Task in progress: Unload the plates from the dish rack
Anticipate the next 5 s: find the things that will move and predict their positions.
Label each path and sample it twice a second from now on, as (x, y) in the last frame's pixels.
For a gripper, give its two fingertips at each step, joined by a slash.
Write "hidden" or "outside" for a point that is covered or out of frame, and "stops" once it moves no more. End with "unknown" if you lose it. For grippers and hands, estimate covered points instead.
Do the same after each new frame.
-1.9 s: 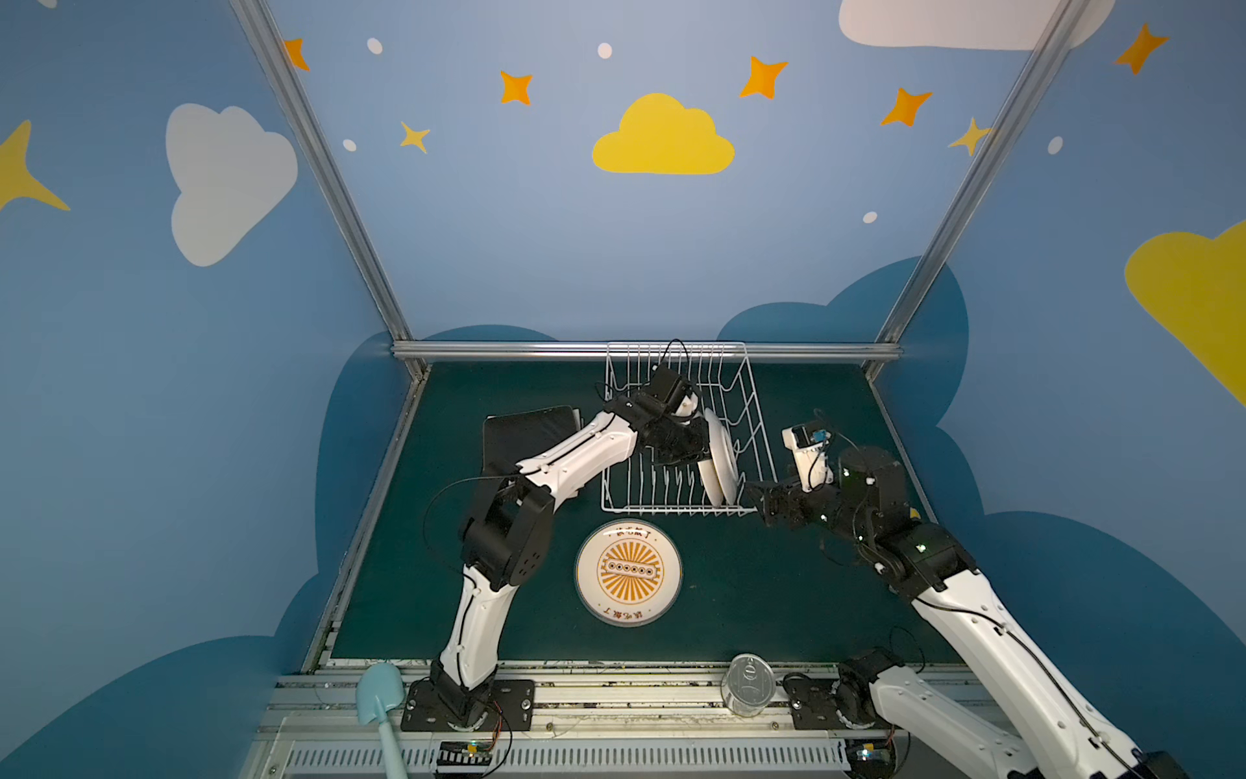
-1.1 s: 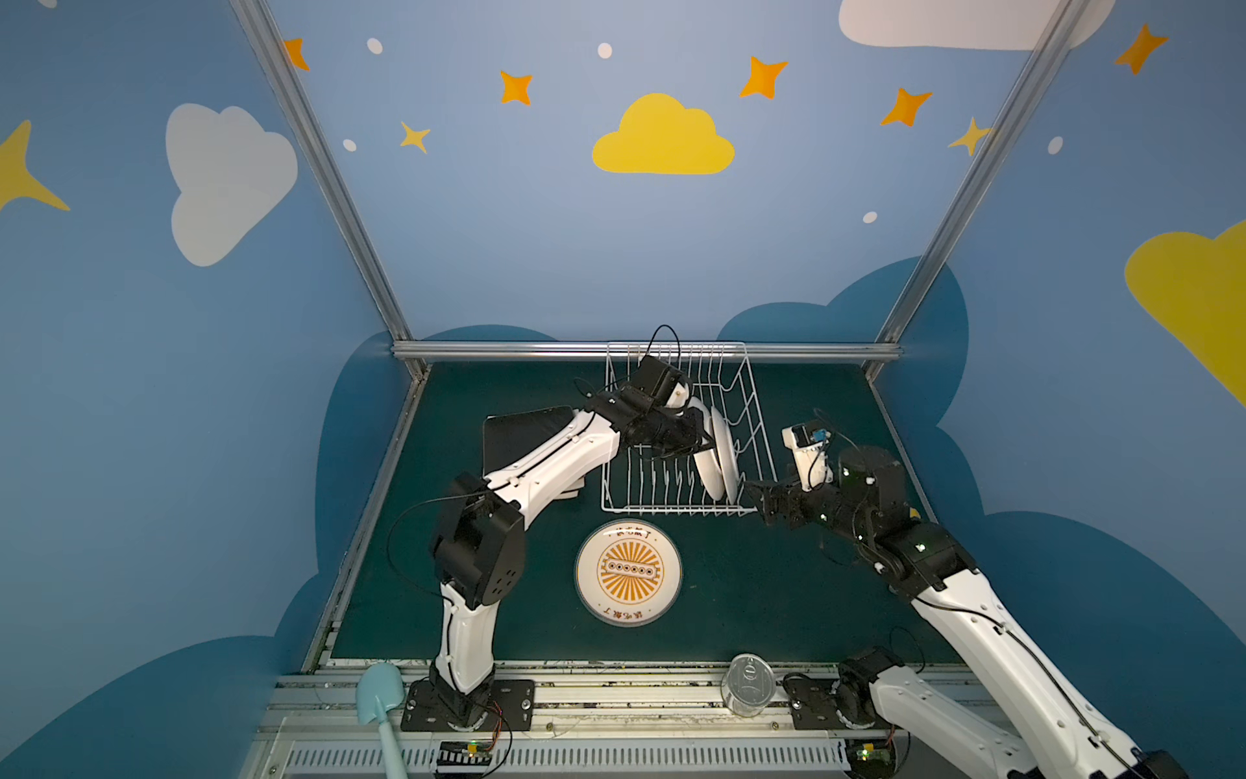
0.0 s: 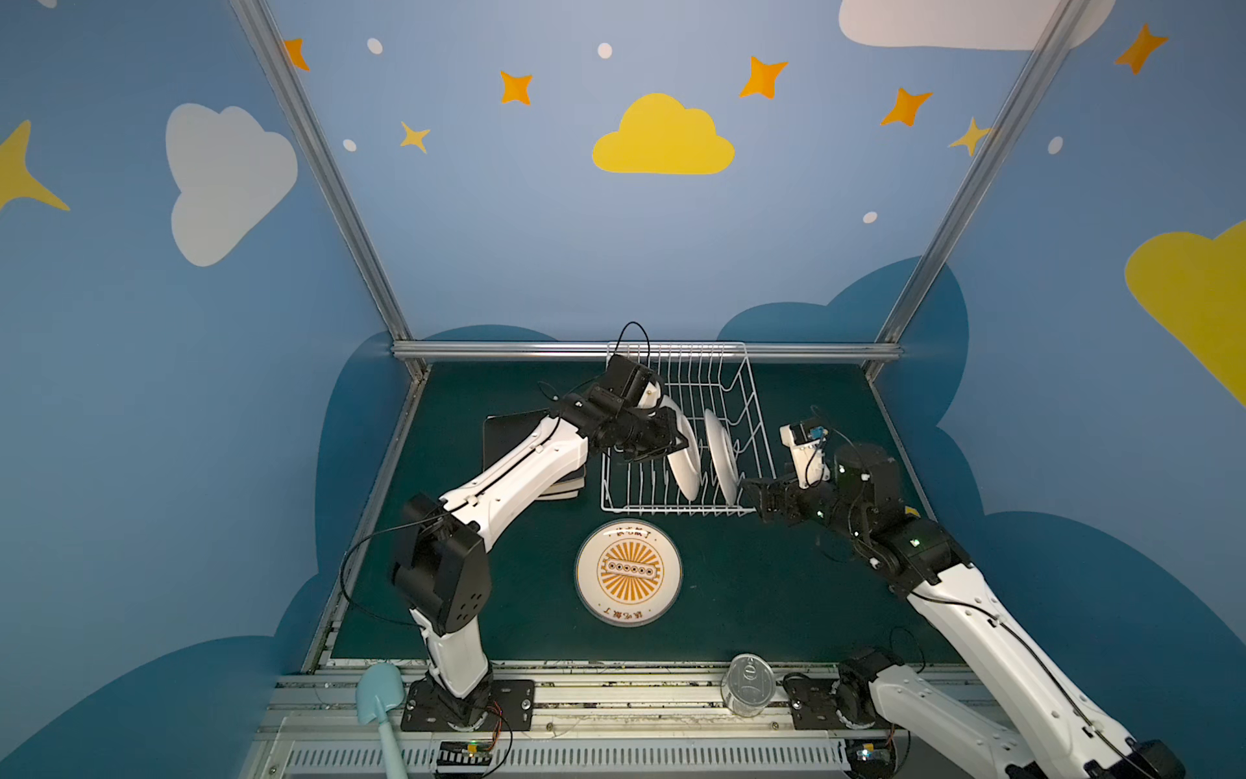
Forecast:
white plate with orange sunburst pattern: (679, 448) (670, 430) (651, 408) (648, 407) (653, 431) (664, 436) (668, 436) (668, 435) (674, 429) stops
left gripper: (687, 442)/(679, 446) (681, 432)/(674, 436) (654, 434)/(646, 435) (637, 424)/(642, 429) (628, 448)/(634, 454) (647, 459)/(650, 465) (654, 460)/(656, 468) (653, 451)/(658, 470) (613, 443)/(641, 482) (596, 423)/(608, 460) (622, 417)/(617, 442)
right gripper: (740, 483)/(740, 506) (736, 471)/(738, 497) (750, 432)/(752, 457) (730, 411)/(735, 437) (711, 407)/(719, 433) (692, 418)/(704, 438) (688, 431)/(695, 436) (689, 432)/(695, 436) (697, 426)/(702, 431) stops

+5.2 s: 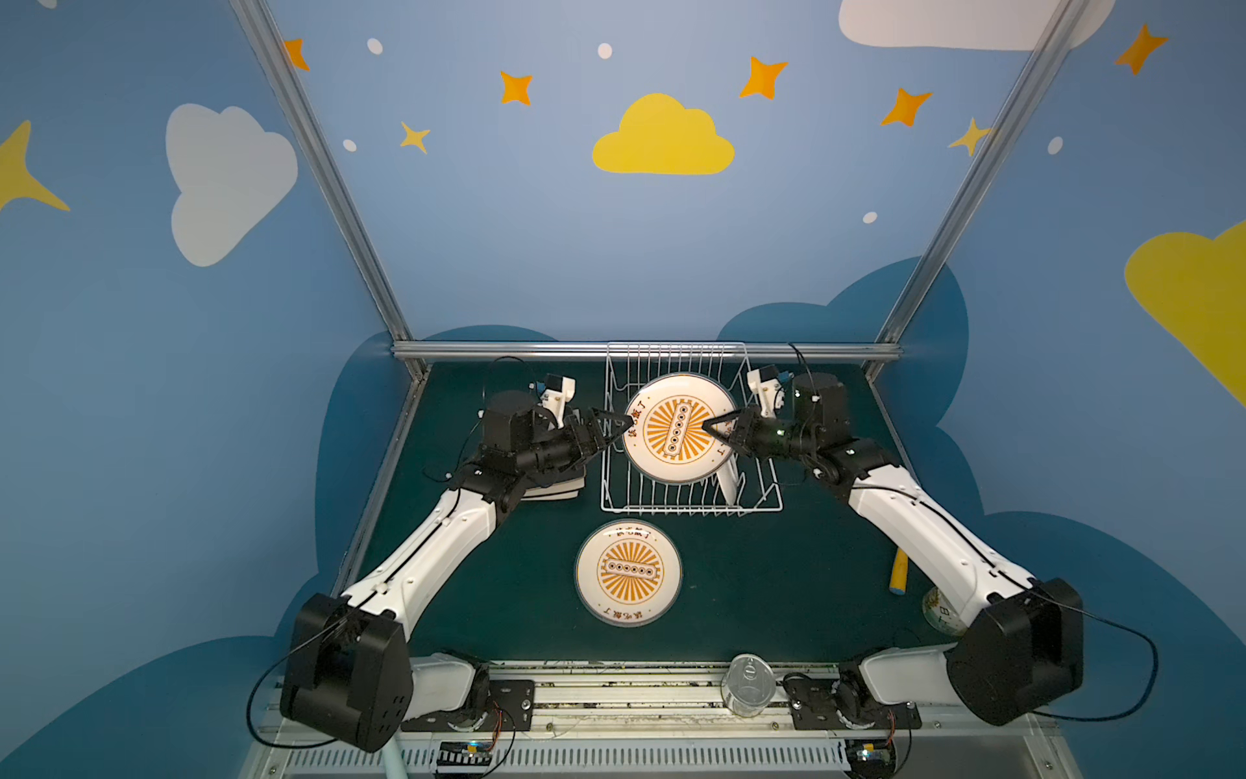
white plate with orange sunburst pattern: (679, 428) (677, 427) (675, 428) (673, 427) (672, 427) (641, 460) (615, 522) (605, 564) (607, 578) (614, 576) (620, 573)
left gripper: (635, 419)/(627, 440) (653, 427)/(643, 439) (658, 429)/(650, 437) (654, 432)/(650, 436) (652, 432)/(648, 436) (619, 466)/(615, 470) (592, 528)/(588, 532) (584, 569)/(580, 573) (586, 581)/(582, 585) (593, 577)/(589, 581) (601, 572)/(597, 576)
right gripper: (701, 425)/(705, 428) (699, 423)/(703, 427) (696, 424)/(700, 428) (693, 423)/(699, 431) (689, 425)/(699, 436) (695, 432)/(705, 451) (696, 464)/(704, 484) (688, 501)/(697, 519) (679, 521)/(691, 538) stops

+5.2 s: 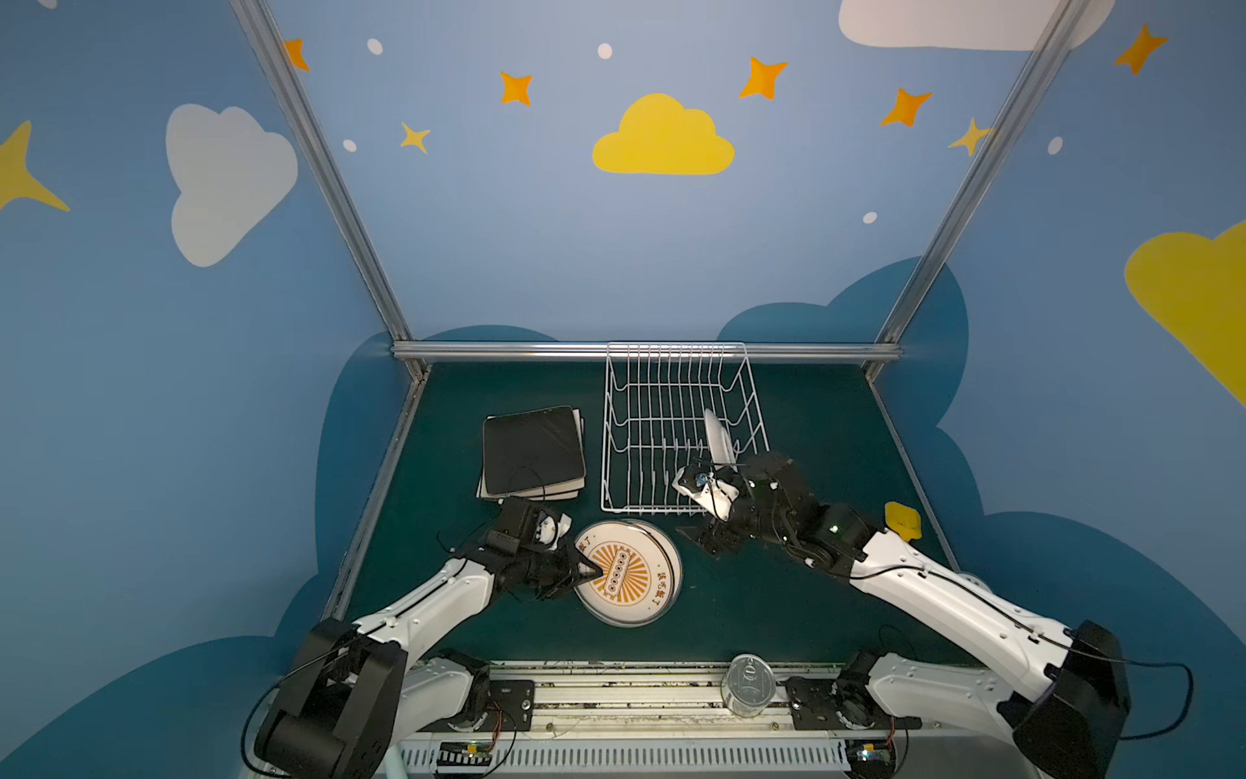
left gripper: (604, 571)/(600, 575) (606, 566)/(596, 575) (609, 561)/(593, 573) (611, 555)/(590, 571) (614, 552)/(590, 568) (615, 540)/(588, 559) (615, 546)/(590, 562) (615, 549)/(590, 565) (614, 523)/(591, 543) (637, 449)/(630, 474) (695, 435)/(692, 459)
right gripper: (676, 528)/(689, 545) (676, 525)/(689, 543) (676, 524)/(689, 541) (676, 524)/(689, 541) (676, 524)/(689, 541) (677, 519)/(691, 538) (677, 518)/(691, 538) (677, 518)/(691, 538) (684, 513)/(696, 533) (715, 491)/(722, 515) (748, 485)/(751, 510)

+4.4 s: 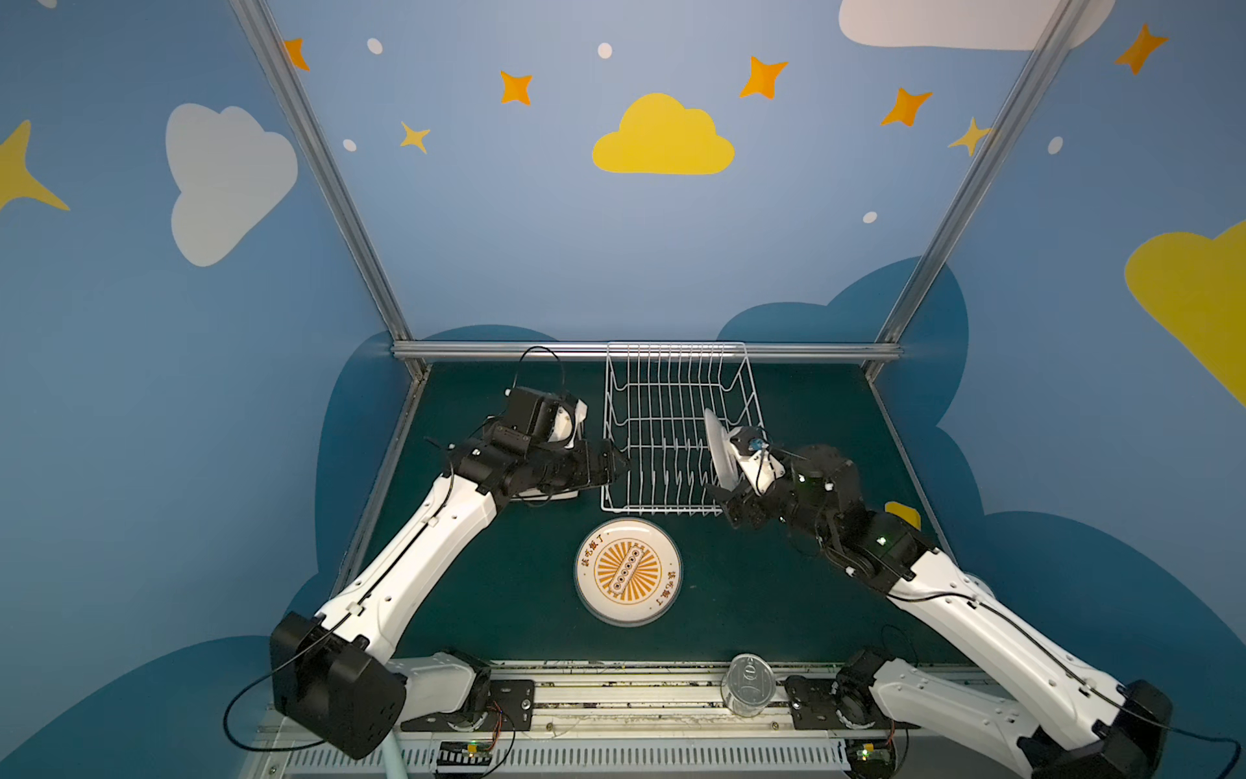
white plate with black characters: (722, 456) (722, 456) (722, 456) (722, 456) (722, 456) (722, 456) (722, 456) (722, 453) (719, 425) (686, 411) (675, 438)
left gripper: (625, 452)/(617, 477) (683, 438)/(680, 462) (731, 427)/(731, 450) (731, 430)/(726, 452) (730, 441)/(720, 455) (732, 449)/(721, 456) (734, 451)/(724, 456) (731, 447)/(723, 451) (730, 426)/(722, 430) (693, 432)/(685, 435) (663, 463)/(663, 467)
right gripper: (709, 493)/(716, 516) (741, 486)/(746, 511) (767, 482)/(769, 507) (767, 485)/(769, 508) (767, 485)/(769, 508) (767, 485)/(769, 508) (767, 483)/(769, 507) (767, 481)/(769, 505) (769, 469)/(771, 493) (769, 447)/(773, 472) (762, 425)/(767, 453)

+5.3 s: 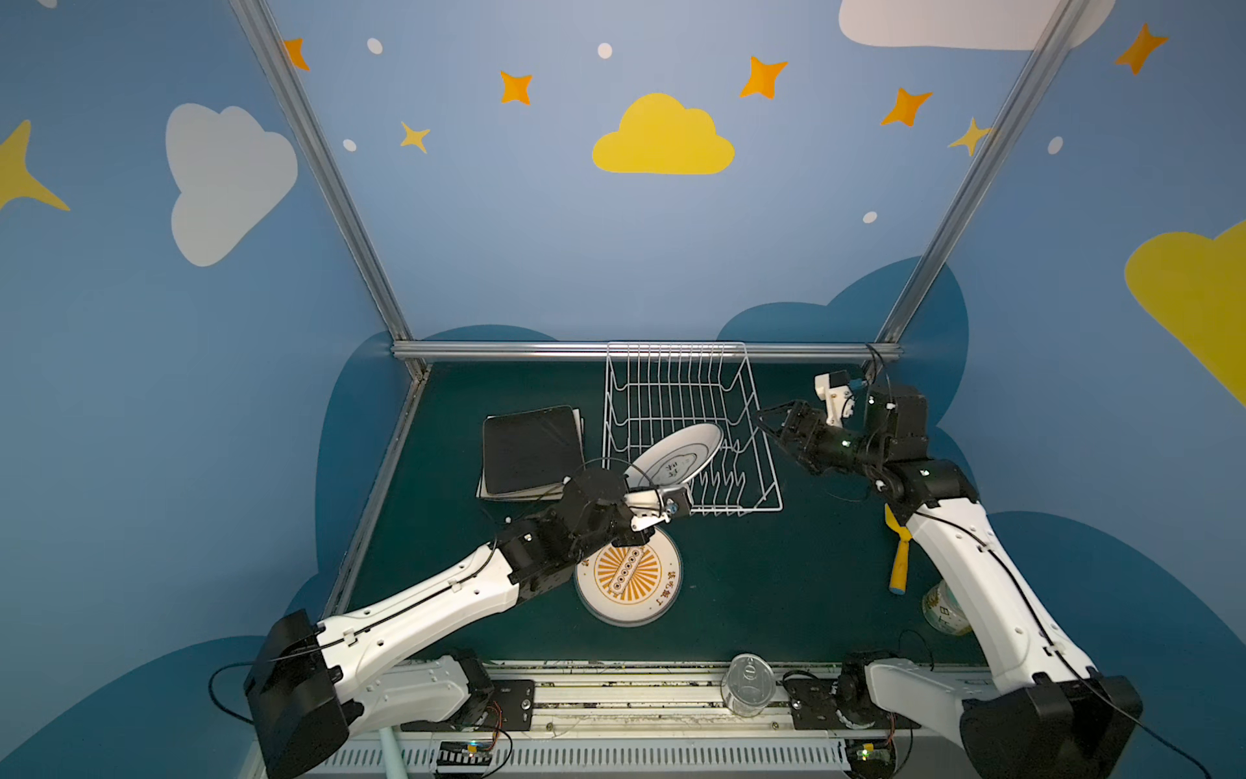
left gripper: (648, 485)/(654, 489) (665, 490)/(665, 496) (665, 487)/(665, 493) (663, 481)/(663, 490) (659, 467)/(660, 495) (637, 454)/(639, 490) (598, 455)/(600, 483) (633, 430)/(629, 458) (654, 445)/(647, 459) (665, 455)/(660, 459) (661, 453)/(657, 457)
right gripper: (757, 413)/(763, 442) (717, 433)/(730, 457) (707, 446)/(718, 460) (704, 451)/(710, 456) (702, 447)/(708, 451) (709, 441)/(713, 444) (718, 435)/(722, 439) (716, 436)/(719, 440) (711, 436)/(715, 440) (705, 437)/(709, 441) (700, 437)/(704, 442)

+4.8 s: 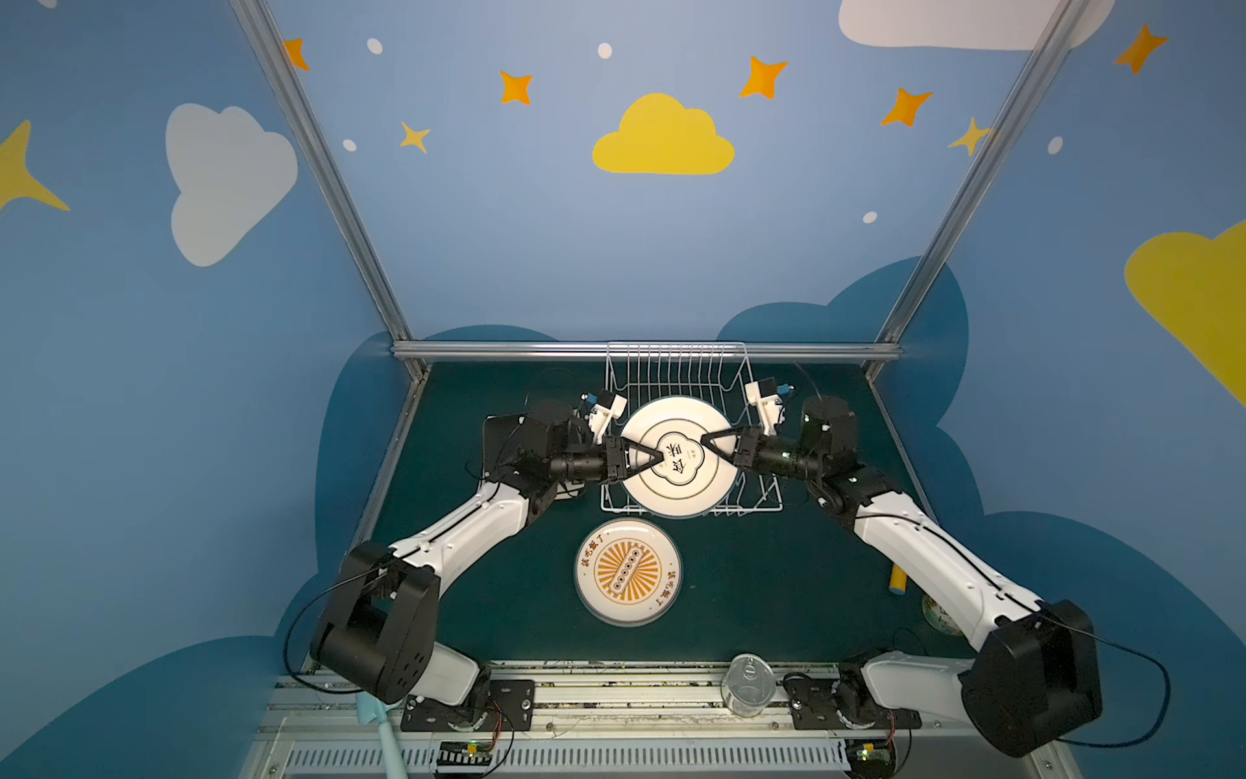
white plate with black characters: (677, 456) (674, 452) (670, 452) (634, 483) (588, 534) (596, 558) (603, 568) (608, 576) (613, 578) (619, 575) (623, 571)
left gripper: (664, 454)/(660, 458) (656, 452)/(652, 456) (652, 452)/(648, 456) (616, 484)/(612, 488) (573, 538)/(569, 543) (578, 562)/(574, 566) (585, 568)/(581, 574) (589, 575)/(585, 581) (594, 575)/(590, 580) (607, 557)/(588, 575) (616, 545)/(589, 566)
right gripper: (701, 438)/(705, 442) (697, 434)/(703, 442) (691, 434)/(701, 450) (691, 446)/(703, 469) (706, 468)/(716, 492) (709, 473)/(718, 496) (707, 474)/(717, 497) stops

